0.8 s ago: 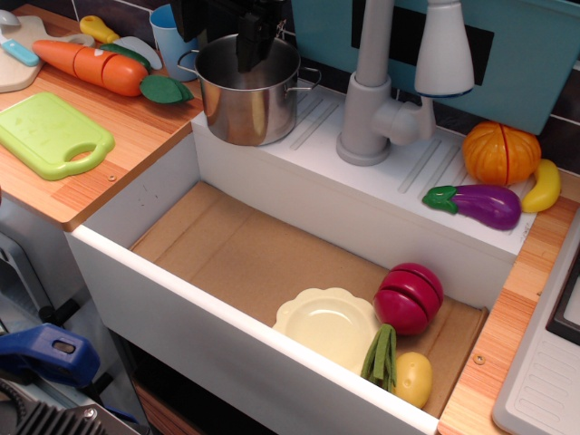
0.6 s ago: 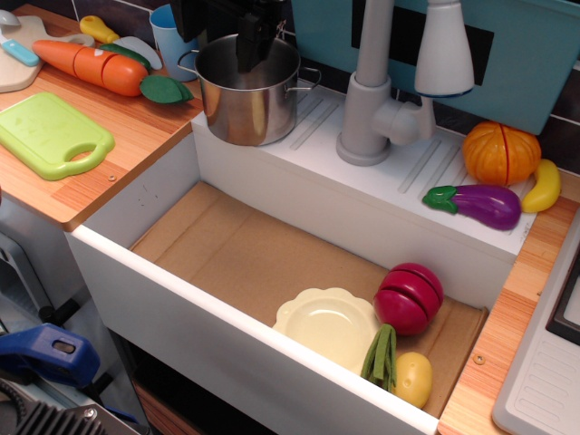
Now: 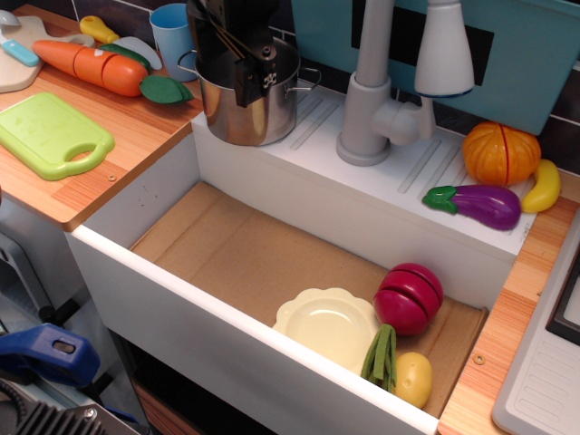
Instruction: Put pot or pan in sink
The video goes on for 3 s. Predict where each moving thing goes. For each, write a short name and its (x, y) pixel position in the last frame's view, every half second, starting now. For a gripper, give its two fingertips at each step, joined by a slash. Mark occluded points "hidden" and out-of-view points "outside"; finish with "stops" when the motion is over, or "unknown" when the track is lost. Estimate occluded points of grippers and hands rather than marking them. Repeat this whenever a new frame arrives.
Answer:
steel pot: (248, 90) (248, 90) (248, 89) (247, 87) (235, 111) (221, 142) (207, 173)
black robot gripper: (244, 105)/(206, 65) (256, 110)/(222, 71) (264, 122)/(230, 83) (268, 124)/(249, 102) (264, 147)/(250, 133) (257, 178)/(246, 166) (250, 208)/(241, 198)

